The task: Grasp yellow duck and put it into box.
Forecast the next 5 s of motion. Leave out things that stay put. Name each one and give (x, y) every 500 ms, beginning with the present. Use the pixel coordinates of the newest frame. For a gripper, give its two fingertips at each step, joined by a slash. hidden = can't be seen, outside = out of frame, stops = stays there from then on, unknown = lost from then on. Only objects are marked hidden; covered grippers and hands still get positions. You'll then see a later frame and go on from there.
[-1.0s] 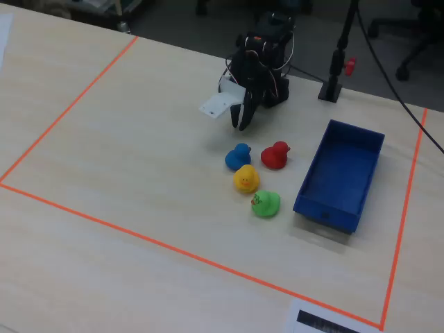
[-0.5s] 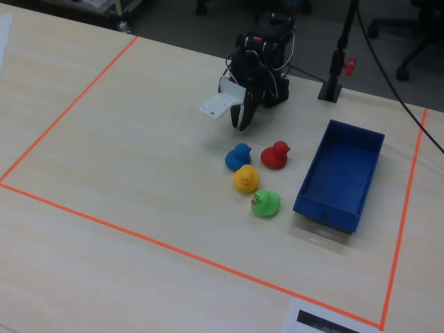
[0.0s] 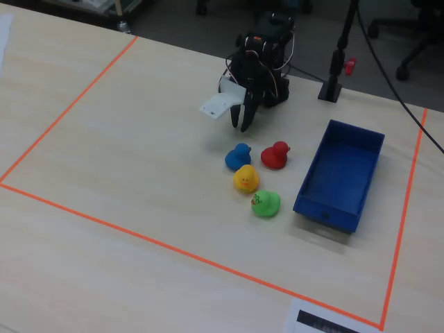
yellow rubber duck: (246, 179) (246, 179) (246, 179) (246, 179) (246, 179) (246, 179) (246, 179) (232, 145) (300, 117) (350, 135) (328, 171)
gripper: (237, 130)/(240, 132) (236, 130)/(241, 133) (236, 130)/(241, 133) (229, 125)/(249, 137) (227, 138)/(256, 151) (230, 161)/(260, 176) (234, 175)/(264, 189) (220, 168)/(224, 170) (293, 114)/(298, 116) (342, 138)/(347, 140) (319, 153)/(356, 164)

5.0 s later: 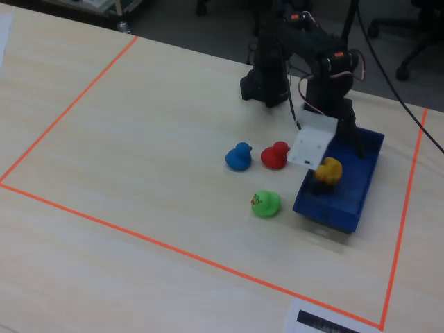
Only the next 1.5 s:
yellow rubber duck: (328, 171) (341, 173) stops
gripper: (319, 153)/(356, 164) (235, 110)/(255, 115) (236, 130)/(240, 132) (236, 130)/(245, 135)

